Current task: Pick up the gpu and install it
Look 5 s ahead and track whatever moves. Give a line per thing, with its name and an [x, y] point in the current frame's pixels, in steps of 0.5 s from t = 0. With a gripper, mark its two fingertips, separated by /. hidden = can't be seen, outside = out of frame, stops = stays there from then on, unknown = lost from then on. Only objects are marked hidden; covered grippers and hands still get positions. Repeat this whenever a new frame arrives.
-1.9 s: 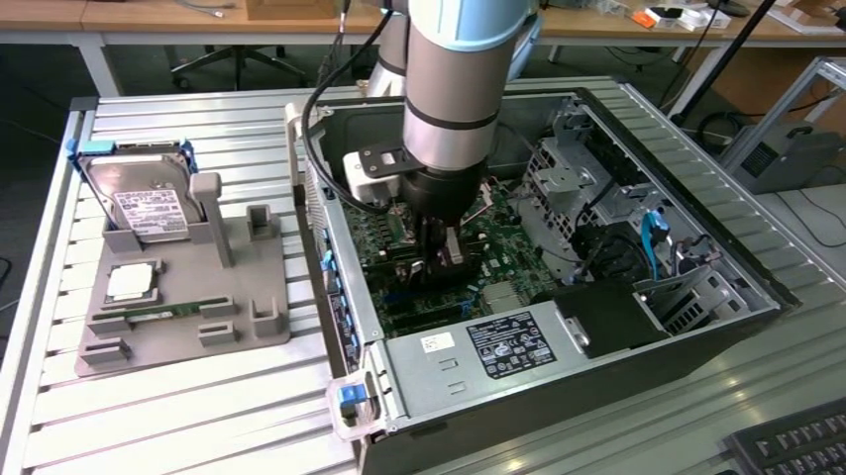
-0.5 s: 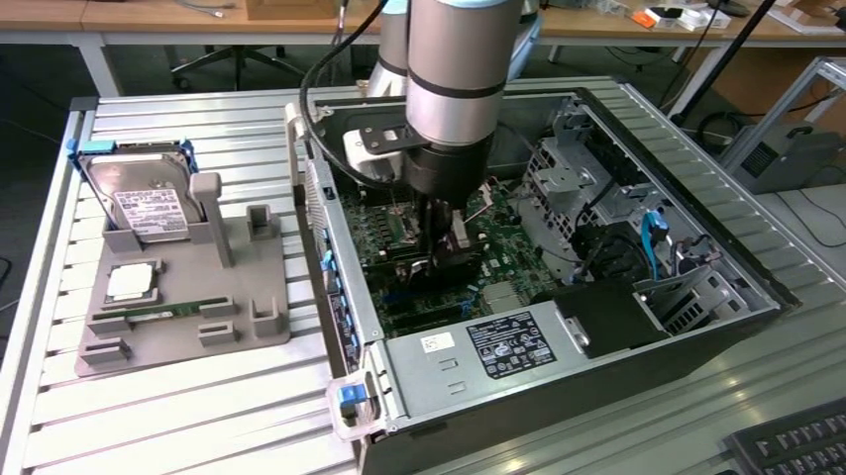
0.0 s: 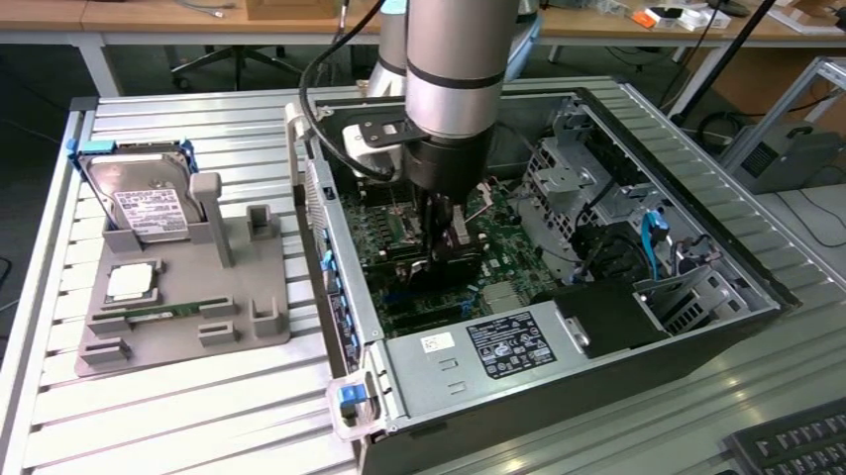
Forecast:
black robot gripper: [431, 260]/[430, 255] [440, 259]/[439, 253] [457, 257]/[456, 252] [467, 256]/[466, 251] [472, 256]/[471, 251] [463, 253]/[462, 247] [454, 249]/[453, 244] [439, 249]/[438, 244] [421, 252]/[420, 246] [404, 255]/[403, 249] [401, 257]/[400, 251]

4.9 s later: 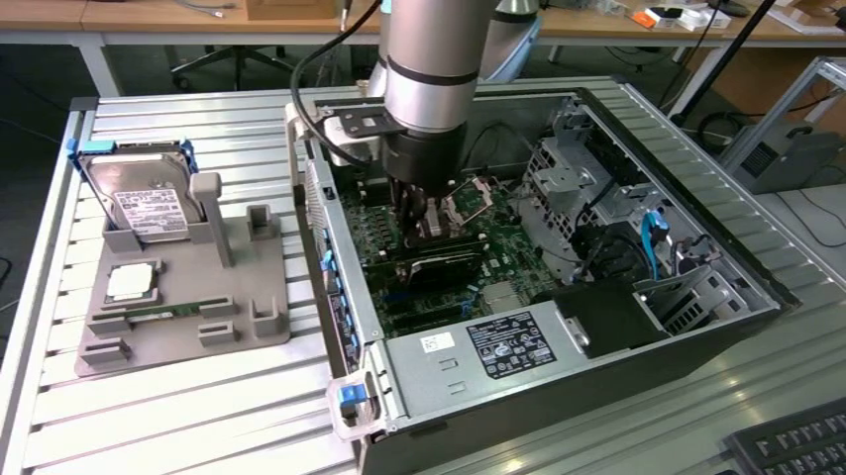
black robot gripper: [402, 256]/[400, 251] [399, 260]/[398, 254] [383, 259]/[381, 254] [357, 255]/[356, 249] [360, 256]/[359, 251] [364, 258]/[363, 253] [367, 259]/[366, 254] [371, 261]/[369, 256] [379, 261]/[378, 256] [388, 261]/[387, 256] [398, 261]/[397, 256]

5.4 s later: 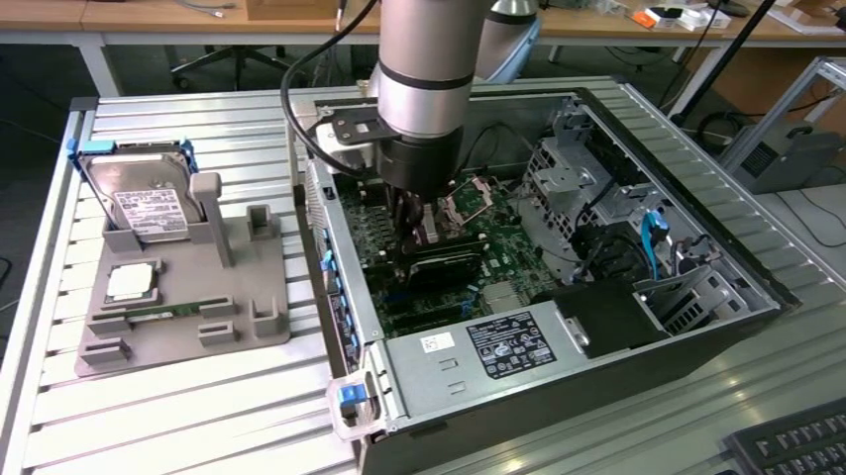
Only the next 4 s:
black robot gripper: [400, 263]/[399, 257] [400, 263]/[399, 257] [401, 263]/[400, 258] [402, 264]/[400, 259] [412, 259]/[410, 254] [422, 255]/[420, 249] [431, 251]/[430, 246] [448, 248]/[447, 243] [465, 245]/[464, 240]

